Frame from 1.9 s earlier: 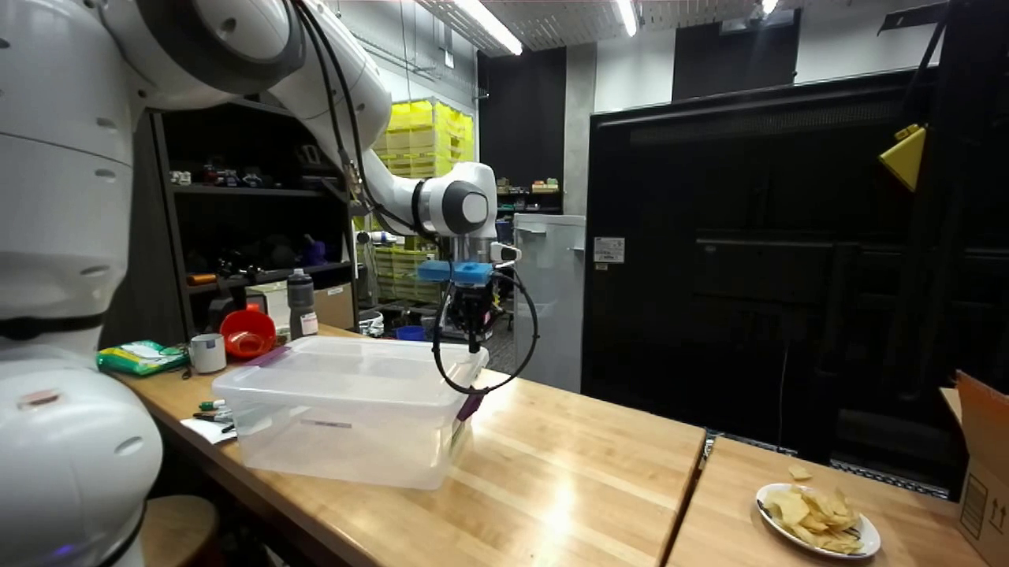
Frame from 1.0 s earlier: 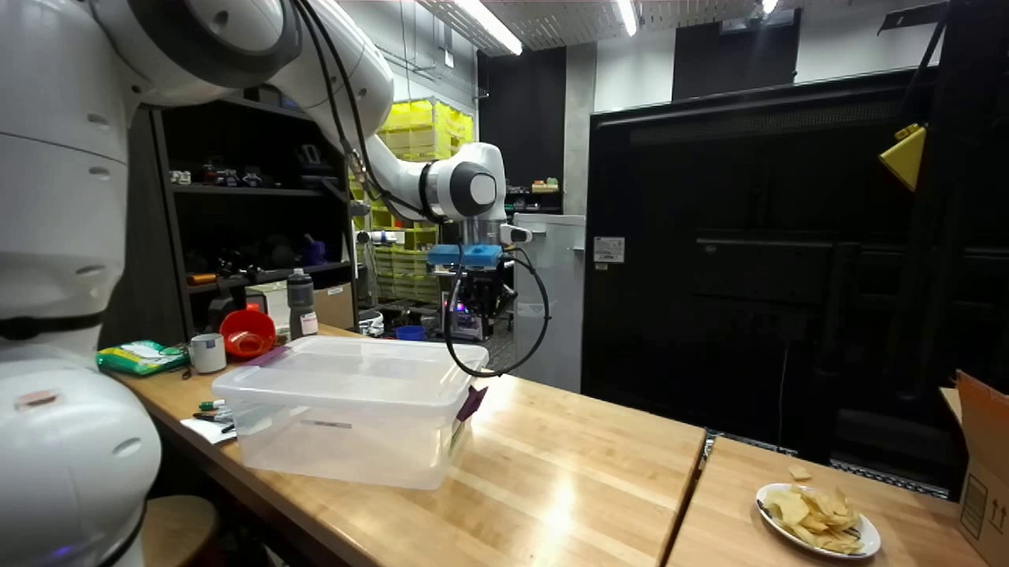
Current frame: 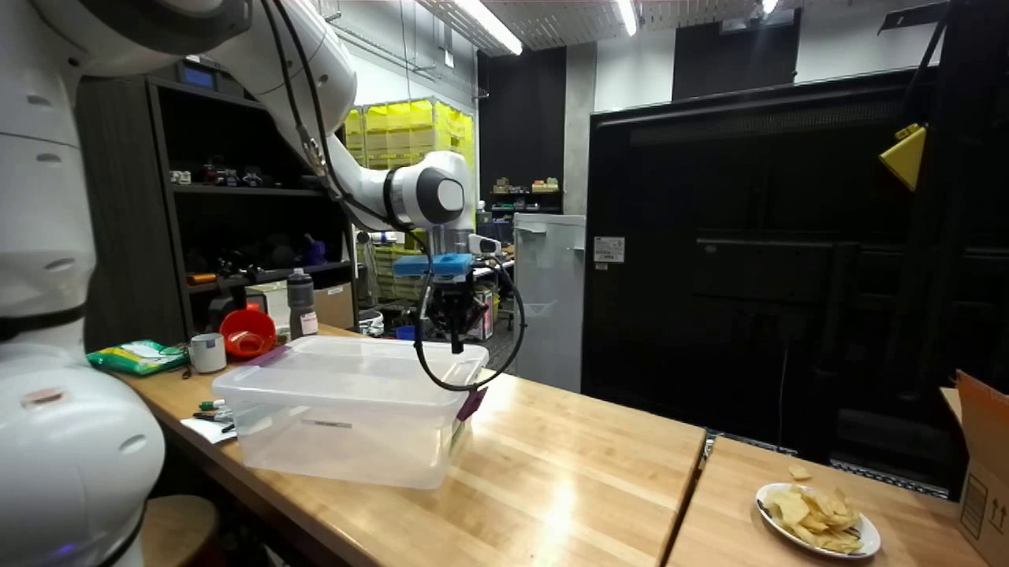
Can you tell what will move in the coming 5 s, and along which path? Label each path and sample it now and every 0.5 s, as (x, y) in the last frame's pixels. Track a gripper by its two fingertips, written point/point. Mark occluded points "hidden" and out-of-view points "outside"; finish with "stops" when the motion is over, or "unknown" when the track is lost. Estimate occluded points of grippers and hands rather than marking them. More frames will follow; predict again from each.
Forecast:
clear plastic storage box with purple latches: (352, 406) (352, 406) (352, 406) (352, 406) (352, 406) (352, 406) (353, 406) (358, 406) (370, 406) (390, 406) (409, 406)
gripper: (459, 354)/(458, 354) (444, 354)/(443, 354) (447, 358)/(447, 358) (448, 362)/(448, 362) (450, 359)/(450, 359) (456, 353)/(455, 353) (461, 360)/(460, 360) (465, 360)/(465, 359) (476, 359)/(476, 359) (492, 361)/(492, 361) (511, 366)/(511, 365)

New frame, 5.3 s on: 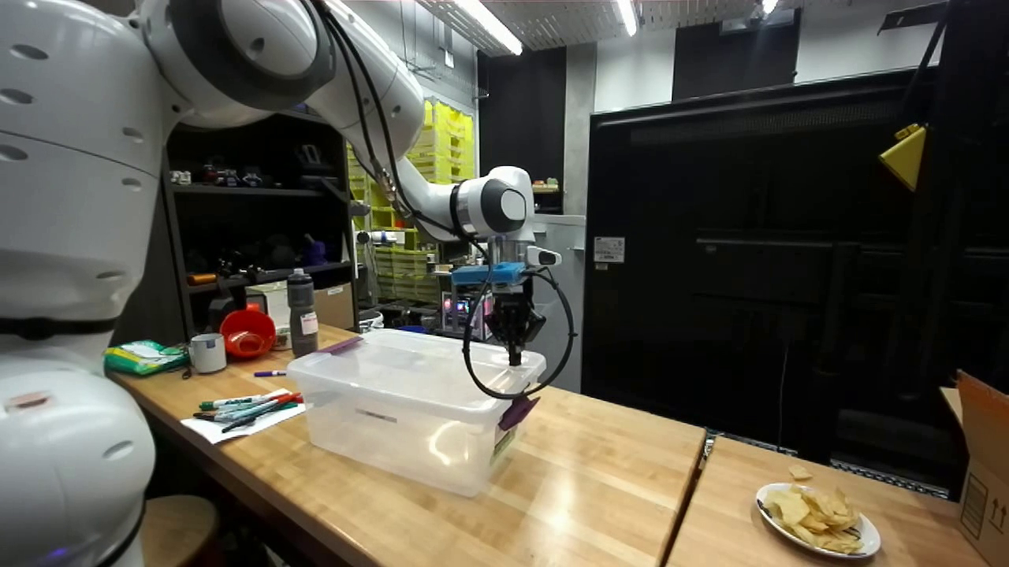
clear plastic storage box with purple latches: (419, 406) (429, 407) (444, 408) (456, 410) (472, 412) (484, 413) (494, 416) (499, 420) (501, 424) (504, 429) (507, 432)
gripper: (516, 367)/(515, 366) (524, 369)/(524, 369) (537, 373)/(536, 373) (545, 377)/(544, 377) (556, 383)/(555, 383) (563, 390)/(562, 390) (566, 396)/(566, 396) (569, 403)/(569, 403) (569, 409)/(569, 408) (572, 419)/(571, 419) (561, 390)/(540, 380)

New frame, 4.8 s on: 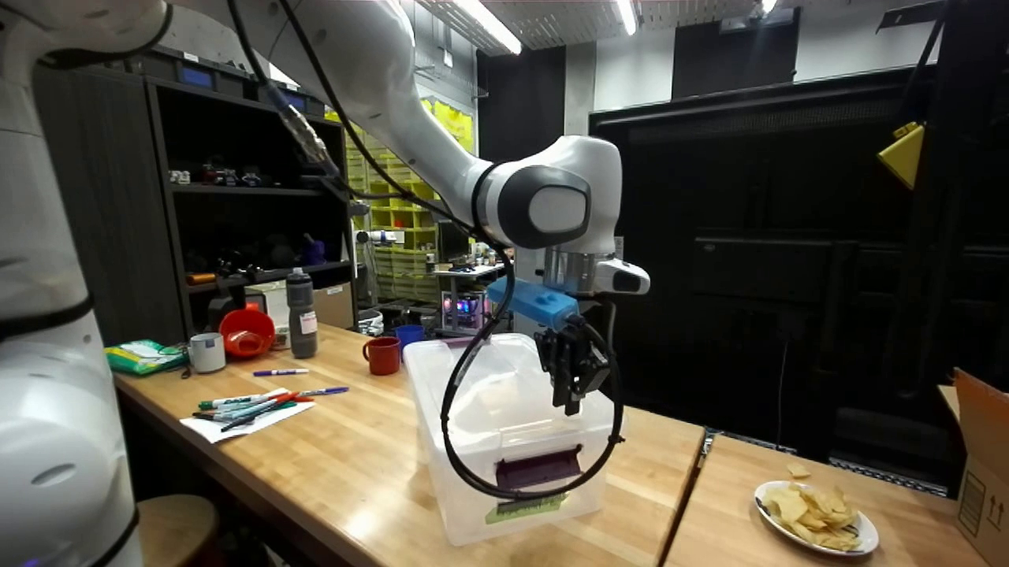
gripper: (571, 415)/(560, 408) (531, 342)/(495, 334) (454, 287)/(423, 278) (419, 270)/(396, 262) (408, 260)/(394, 256) (428, 247)/(420, 249) (450, 271)/(445, 275) (447, 292)/(440, 295) (452, 306)/(446, 305) (466, 309)/(457, 304) (460, 316)/(449, 308)

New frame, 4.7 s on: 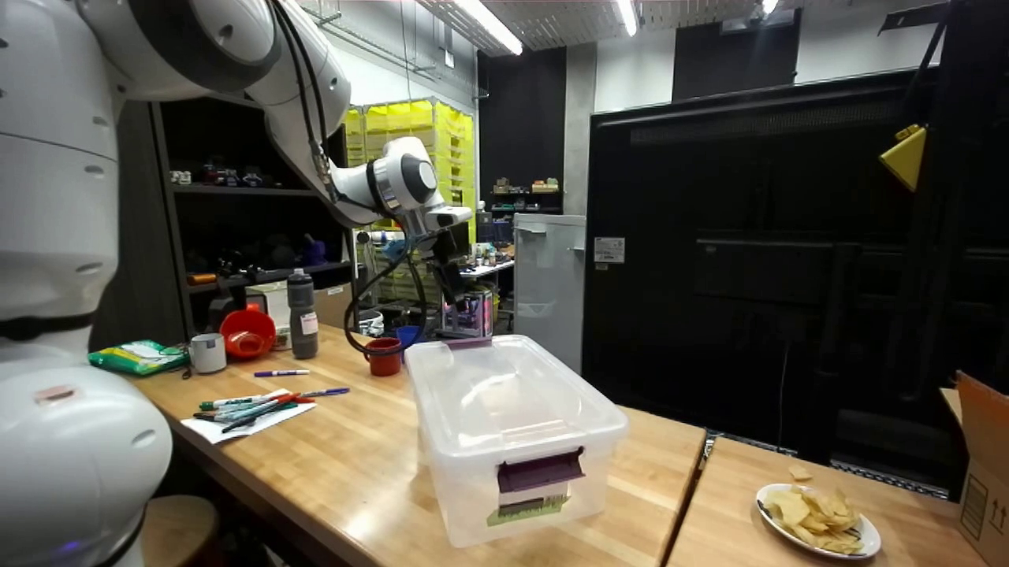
gripper: (463, 312)/(453, 305) (459, 321)/(447, 313) (464, 332)/(451, 324) (465, 332)/(450, 324) (465, 332)/(450, 325) (466, 332)/(450, 325) (476, 334)/(460, 326) (481, 346)/(466, 336) (480, 347)/(465, 338) (480, 343)/(472, 339) (480, 342)/(475, 339)

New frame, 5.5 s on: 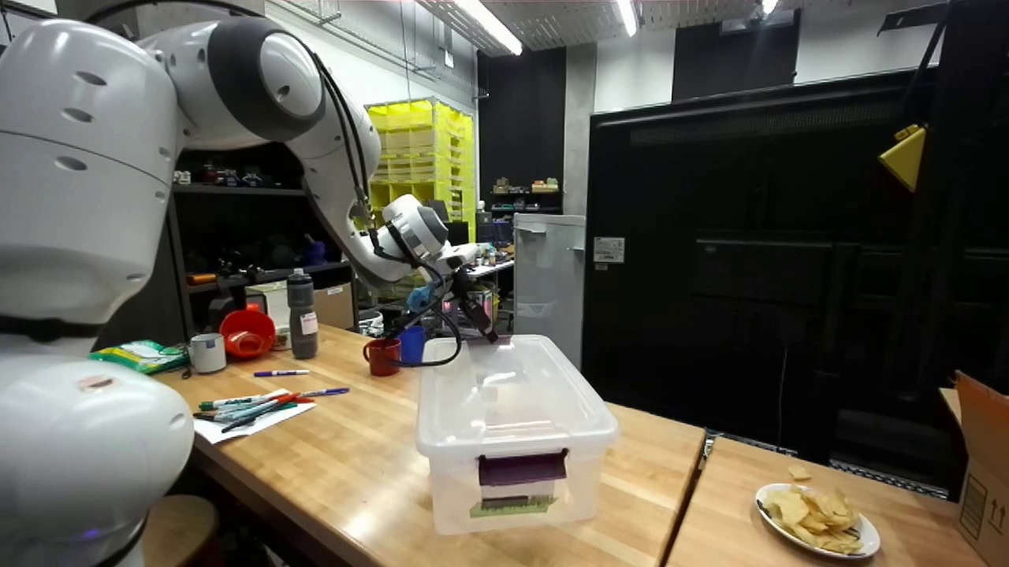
clear plastic storage box with purple latches: (509, 428) (507, 420) (493, 413) (509, 412) stops
gripper: (495, 340)/(491, 338) (485, 334)/(482, 333) (458, 323)/(458, 324) (450, 306)/(452, 308) (441, 287)/(448, 288) (436, 300)/(443, 301) (456, 304)/(458, 306) (481, 297)/(475, 297) (487, 318)/(478, 314) (484, 336)/(477, 329) (471, 338)/(461, 331)

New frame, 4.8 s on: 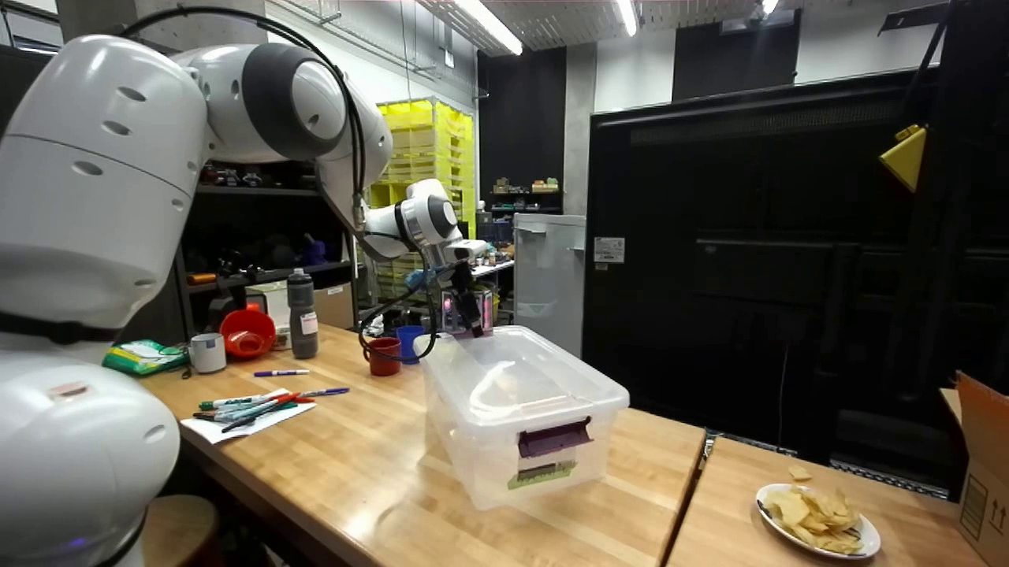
clear plastic storage box with purple latches: (517, 411) (516, 411) (519, 409) (536, 409) (549, 411) stops
gripper: (479, 336)/(471, 329) (457, 337)/(446, 331) (459, 336)/(454, 333) (471, 335)/(465, 333) (478, 338)/(468, 335) (481, 345)/(467, 342) (478, 346)/(463, 345) (474, 331)/(458, 333) (474, 320)/(458, 323) (490, 321)/(474, 324) (505, 329)/(489, 331)

